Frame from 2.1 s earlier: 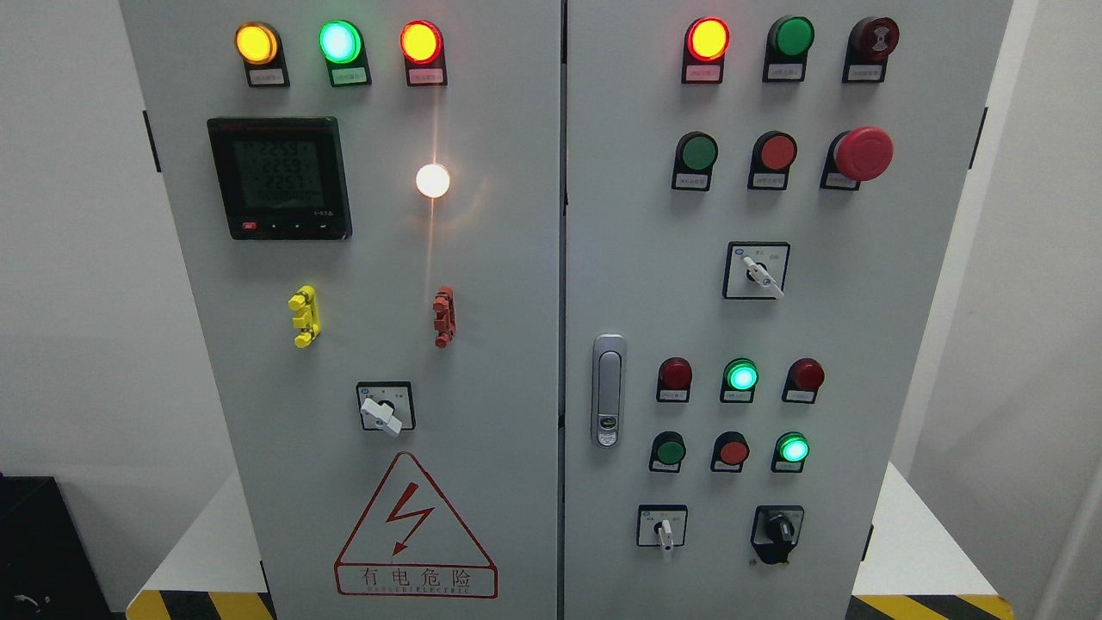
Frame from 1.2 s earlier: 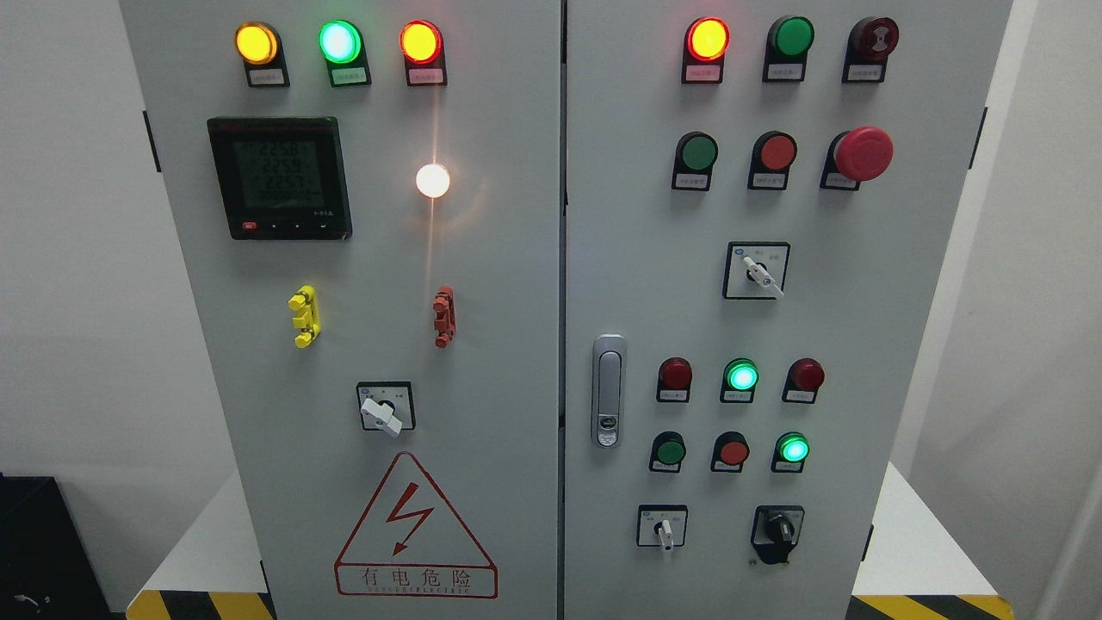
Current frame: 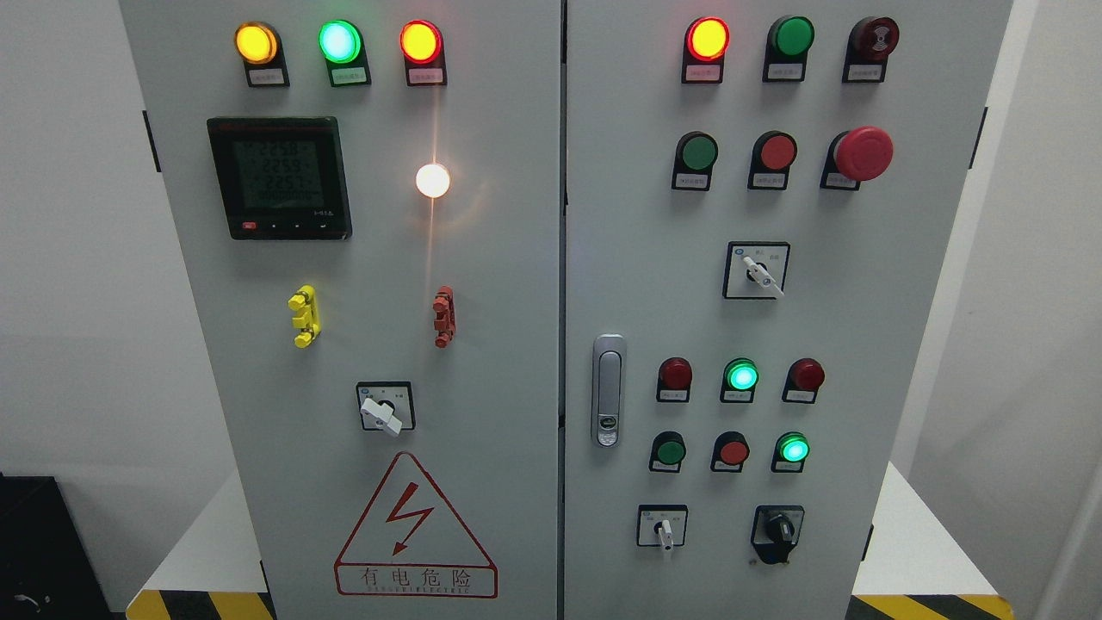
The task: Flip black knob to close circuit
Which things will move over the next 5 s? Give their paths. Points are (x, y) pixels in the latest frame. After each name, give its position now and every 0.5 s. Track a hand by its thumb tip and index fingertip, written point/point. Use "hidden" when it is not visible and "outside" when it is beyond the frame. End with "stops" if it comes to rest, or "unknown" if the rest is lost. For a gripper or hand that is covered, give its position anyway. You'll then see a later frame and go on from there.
grey robot hand: outside outside outside outside outside (751, 618)/(821, 606) (744, 581)/(816, 564) (748, 556)/(820, 541) (756, 545)/(825, 532) (759, 541)/(830, 529) (759, 539)/(834, 529)

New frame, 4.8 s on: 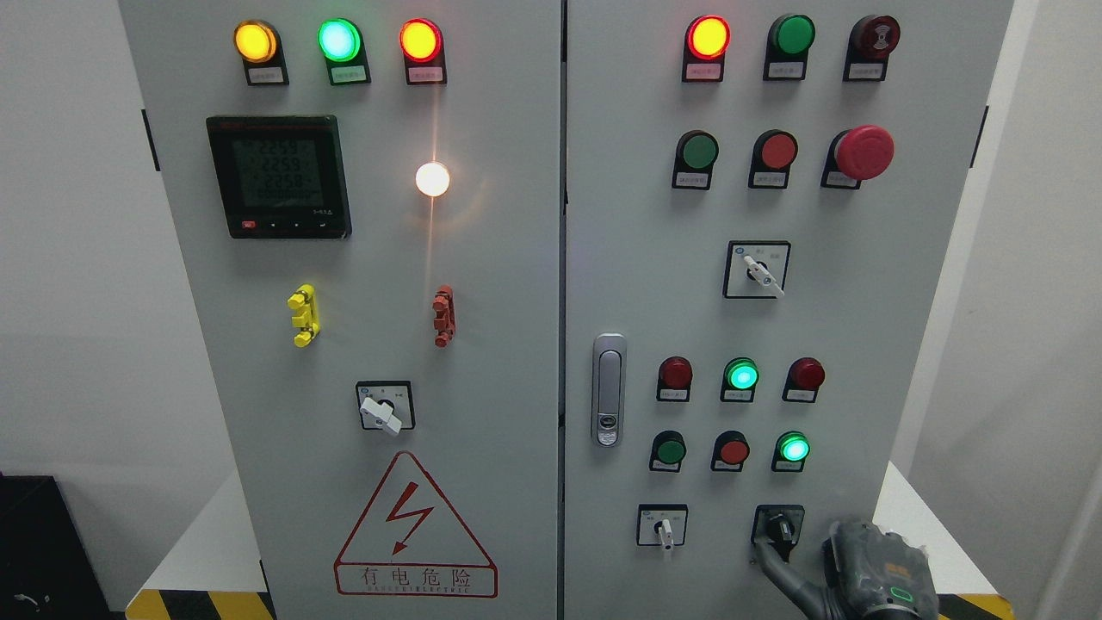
grey robot hand: (759, 539)/(833, 529) (759, 539)/(835, 529) (761, 539)/(839, 529) (765, 545)/(843, 531) (770, 549)/(846, 533) (774, 553)/(849, 535) (780, 556)/(853, 537) (785, 558)/(856, 539) (787, 558)/(858, 539) (787, 556)/(859, 537) (774, 550)/(850, 534)

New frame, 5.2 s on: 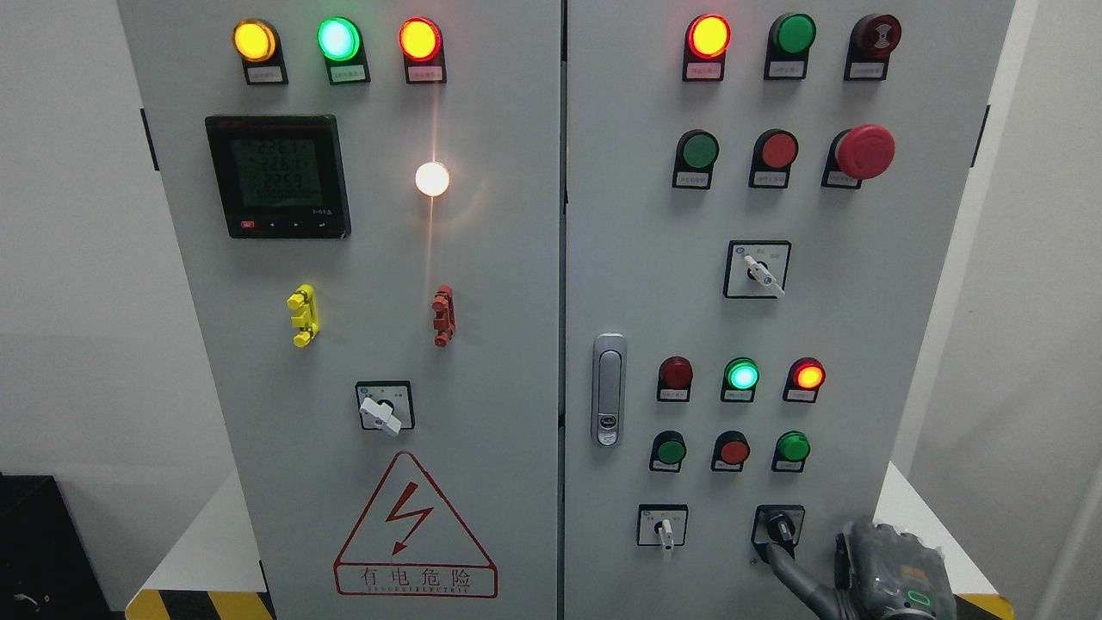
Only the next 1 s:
grey robot hand: (768, 548)/(845, 532) (763, 558)/(833, 544) (773, 592)/(841, 586)

